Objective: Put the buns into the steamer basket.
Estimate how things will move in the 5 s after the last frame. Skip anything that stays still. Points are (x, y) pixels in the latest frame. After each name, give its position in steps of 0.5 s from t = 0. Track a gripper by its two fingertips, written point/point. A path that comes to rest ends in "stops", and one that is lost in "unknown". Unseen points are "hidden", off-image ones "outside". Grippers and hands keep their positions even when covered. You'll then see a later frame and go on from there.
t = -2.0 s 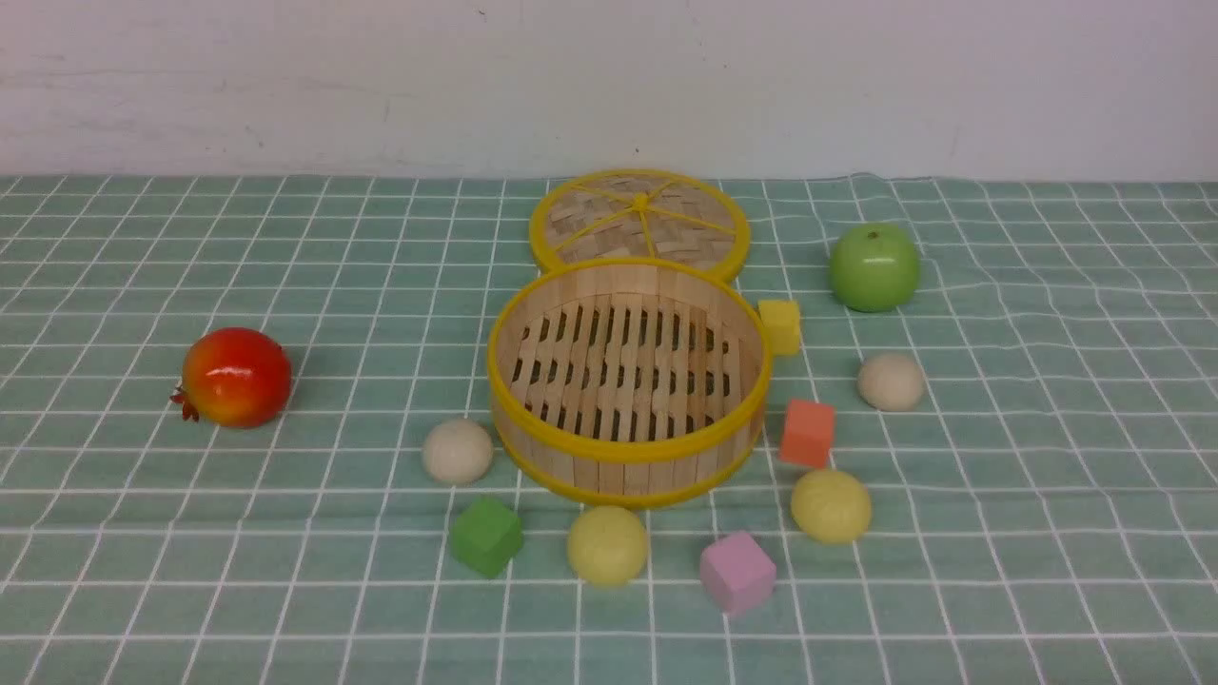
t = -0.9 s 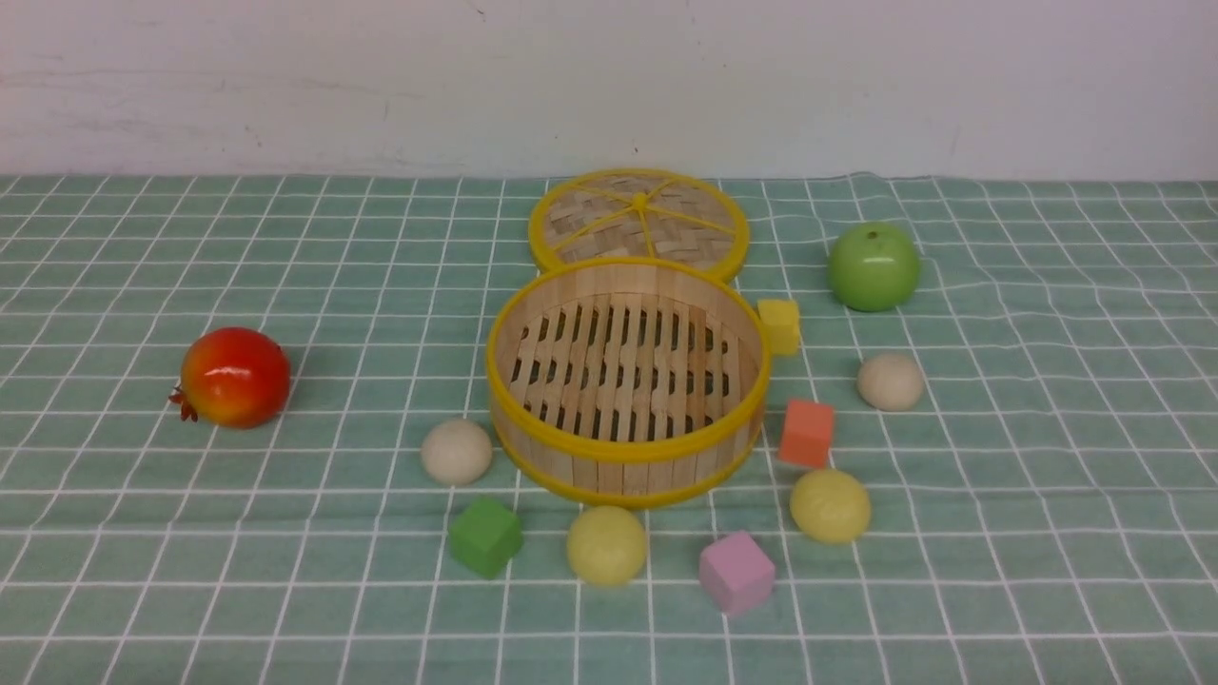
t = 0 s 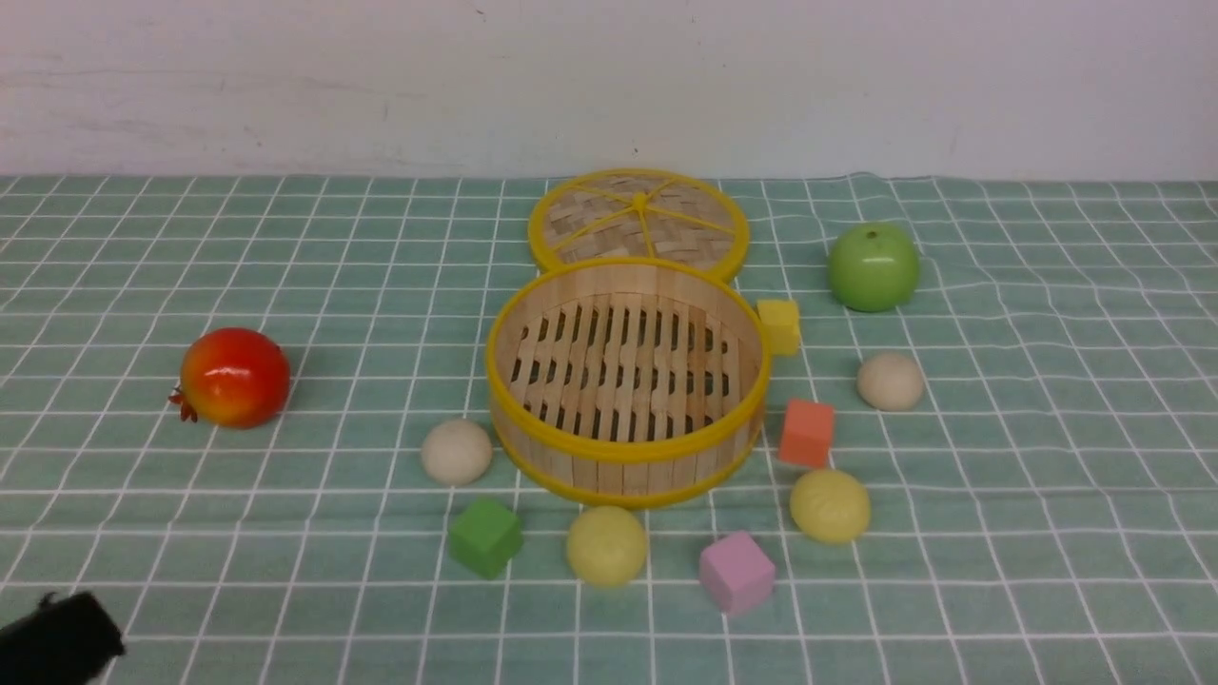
white bun: (457, 451) (457, 451) (457, 451) (457, 451) (457, 451) (490, 420) (523, 390) (550, 365) hidden hidden hidden
robot's left gripper: (35, 609)/(40, 607) (256, 524)/(256, 524) (449, 426)/(449, 426) (432, 413)/(463, 417) (445, 436)/(475, 440) (441, 412)/(441, 412) (555, 309)/(556, 309) (522, 328)/(572, 337) (621, 512)/(622, 512) (612, 510)/(655, 530) (616, 525)/(641, 538)

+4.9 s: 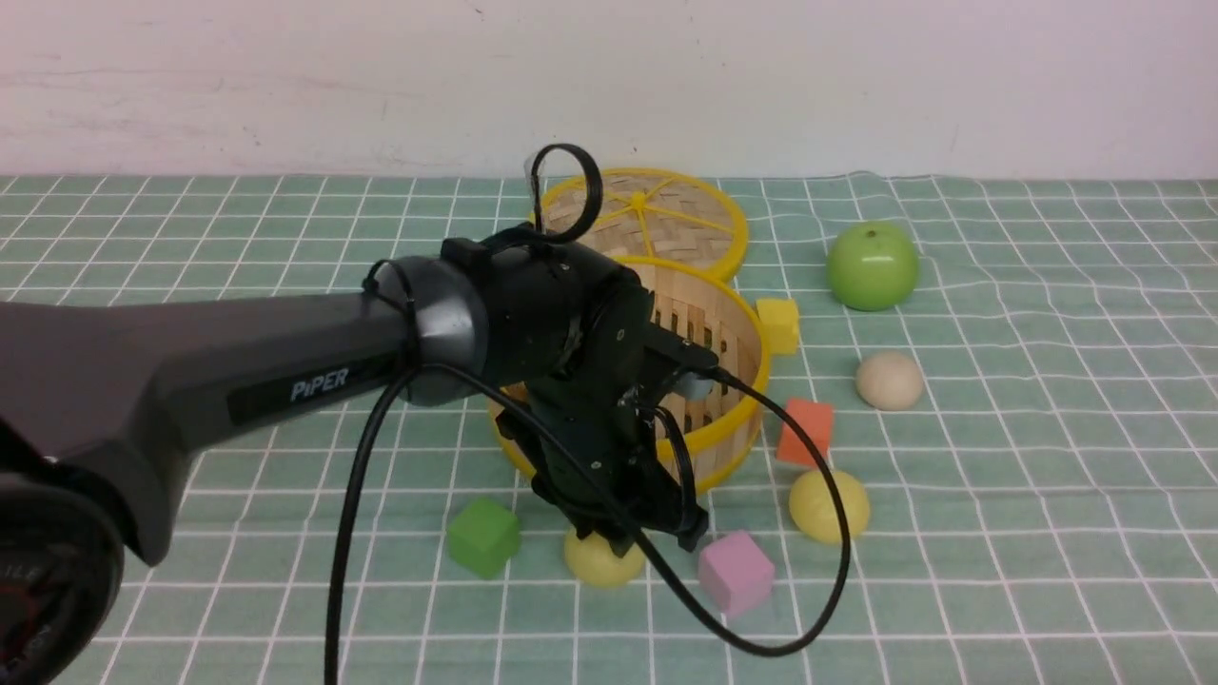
yellow bun: (607, 546) (632, 452) (652, 378) (646, 385) (641, 392) stops
yellow bun: (830, 506) (830, 506) (830, 506) (830, 506) (830, 506) (830, 506) (830, 506) (830, 506) (831, 503) (838, 488) (762, 392)
robot's left gripper: (612, 522)/(646, 540) (640, 507)/(640, 507) (645, 370)/(653, 373) (598, 288)/(676, 305) (563, 255)/(563, 255) (373, 555)/(373, 555) (261, 517)/(261, 517) stops
robot's right gripper: outside outside outside outside outside outside (1185, 576)/(1201, 574) (900, 491)/(911, 487) (803, 490)/(840, 477) (813, 490)/(831, 483) (765, 304)/(767, 303)

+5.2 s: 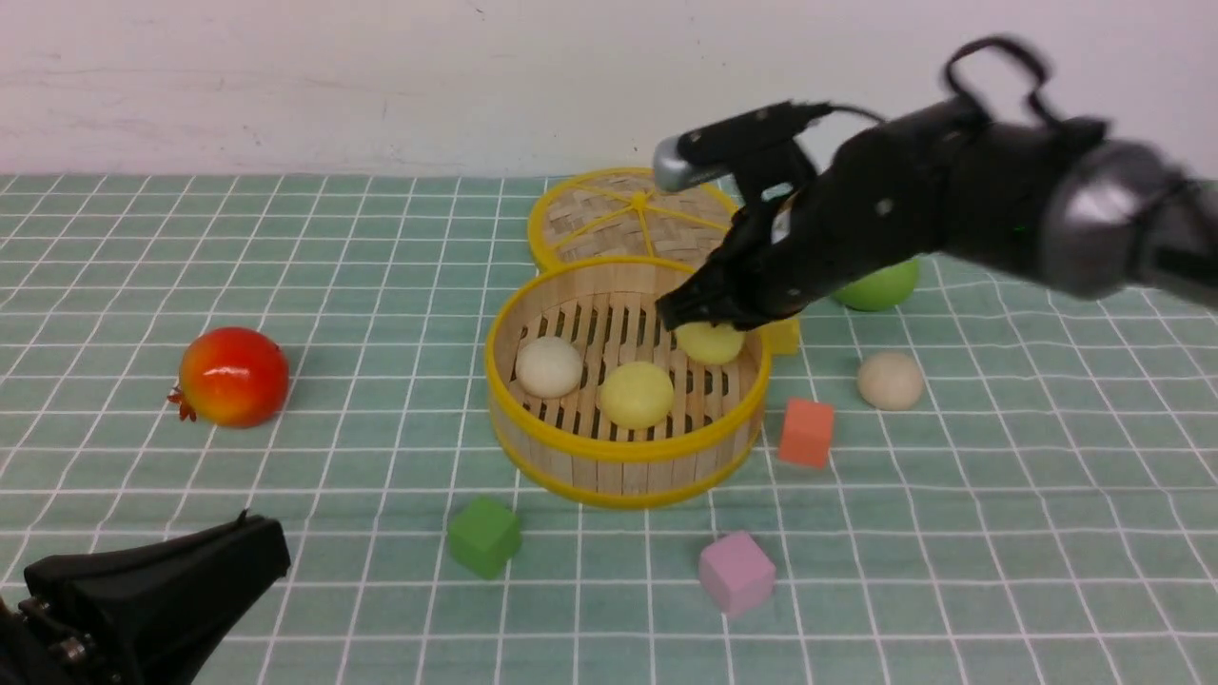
white bun: (891, 381) (891, 381) (891, 381) (891, 381) (892, 379) (896, 374) (869, 366) (714, 349) (619, 337) stops
robot's right gripper: (711, 305)/(713, 304) (693, 327)/(702, 322) (691, 315)/(746, 287) (915, 325)/(965, 309) (871, 346)/(911, 339) (872, 365)/(900, 360) (894, 315)/(896, 315) (641, 258)/(643, 258) (601, 302)/(641, 291) (792, 251)/(838, 235) (1062, 487)/(1062, 487)

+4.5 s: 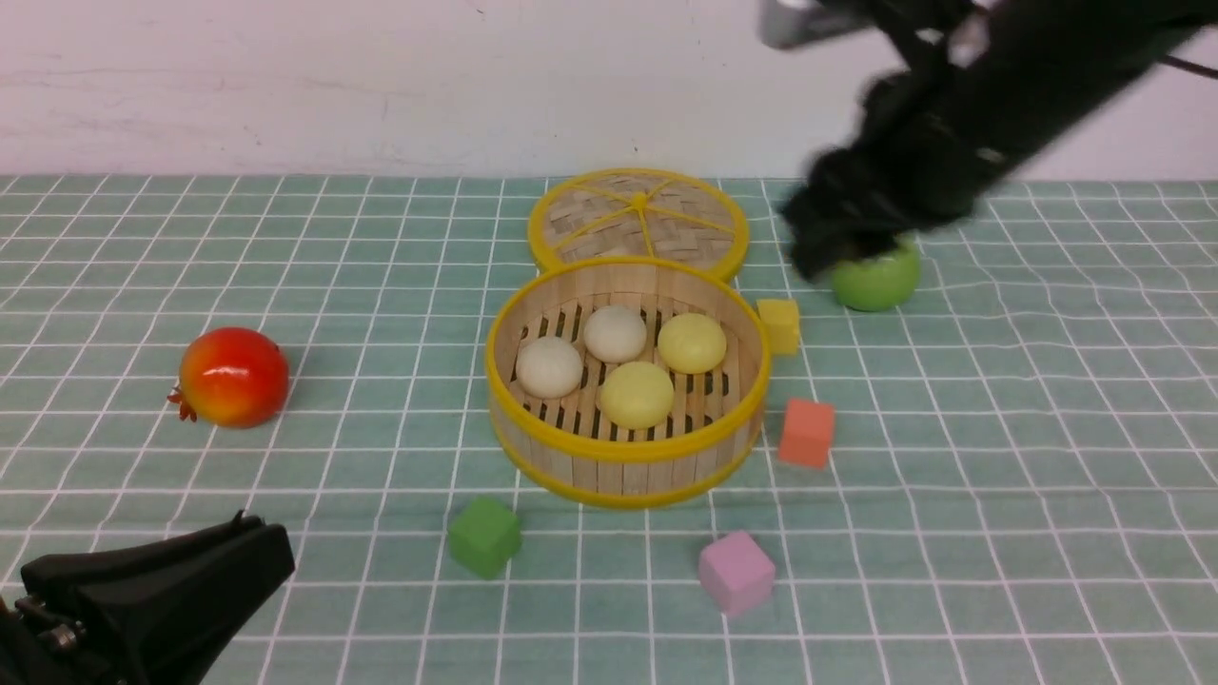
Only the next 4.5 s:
robot's left gripper: (255, 520)/(270, 524) (253, 519)/(271, 525) (253, 521)/(274, 527) (252, 521)/(275, 528) (255, 523)/(280, 530) (255, 523)/(281, 531) (79, 525)/(80, 525) outside stops
robot's right gripper: (792, 251)/(838, 235) (1062, 487)/(1062, 487) outside outside outside stops

